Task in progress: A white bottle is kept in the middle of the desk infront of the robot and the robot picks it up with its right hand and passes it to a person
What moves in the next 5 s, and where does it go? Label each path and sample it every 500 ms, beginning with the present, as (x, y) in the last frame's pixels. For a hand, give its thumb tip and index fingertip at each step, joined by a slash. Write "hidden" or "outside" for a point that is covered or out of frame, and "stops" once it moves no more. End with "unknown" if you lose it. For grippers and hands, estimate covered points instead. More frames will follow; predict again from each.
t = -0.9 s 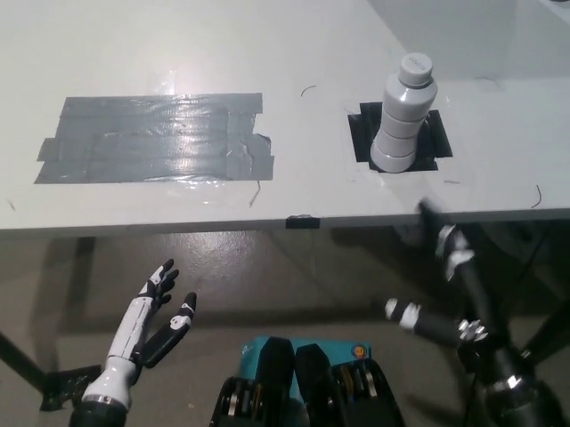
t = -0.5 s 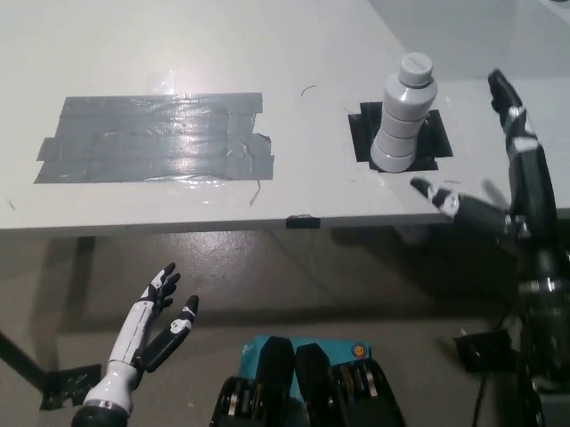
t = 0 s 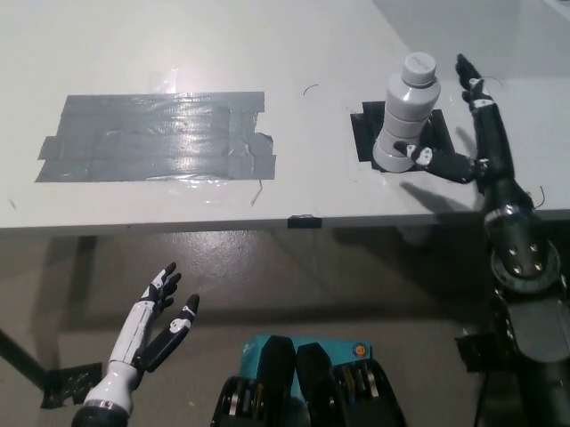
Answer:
white plastic bottle: (404, 114) (404, 114) (418, 102) (385, 72) (328, 80) (315, 97) (317, 95) (310, 71) hidden hidden hidden
left robot hand: (196, 295)/(175, 263) (195, 291)/(175, 261) (201, 282)/(178, 249) (202, 279)/(179, 246) (203, 279)/(181, 244) (205, 274)/(183, 241) (206, 272)/(183, 238) (204, 271)/(184, 234) (206, 265)/(187, 227) (206, 265)/(186, 232) (207, 271)/(185, 238)
right robot hand: (395, 145)/(460, 55) (377, 137)/(430, 68) (389, 118)/(432, 84) (356, 83)/(398, 64) (304, 97)/(344, 70) (293, 116)/(332, 85) (296, 114)/(334, 82) (289, 121)/(329, 62) (286, 114)/(324, 50) (331, 162)/(377, 81) (392, 258)/(443, 166)
human hand: outside outside outside outside outside outside (322, 39)/(288, 59) (317, 21)/(286, 32) outside outside outside

